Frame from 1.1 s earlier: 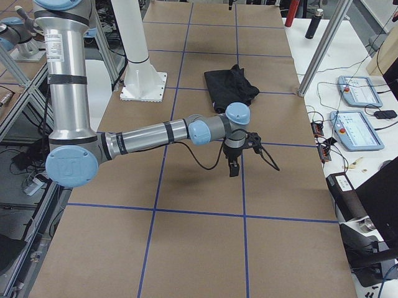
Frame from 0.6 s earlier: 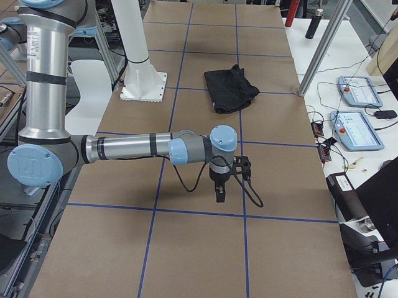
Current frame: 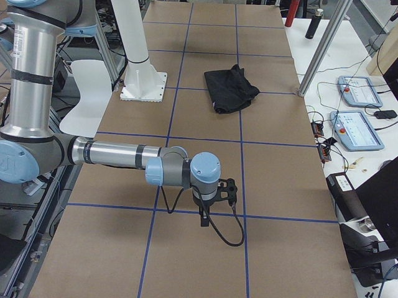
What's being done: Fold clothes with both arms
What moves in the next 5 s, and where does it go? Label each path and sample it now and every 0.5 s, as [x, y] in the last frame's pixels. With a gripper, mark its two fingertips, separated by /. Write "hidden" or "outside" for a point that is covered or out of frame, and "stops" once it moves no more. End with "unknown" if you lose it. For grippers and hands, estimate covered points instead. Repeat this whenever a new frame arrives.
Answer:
robot's right gripper: [202, 200]/[203, 222] [197, 204]/[197, 227] [198, 200]/[197, 223] [200, 195]/[198, 218] stops

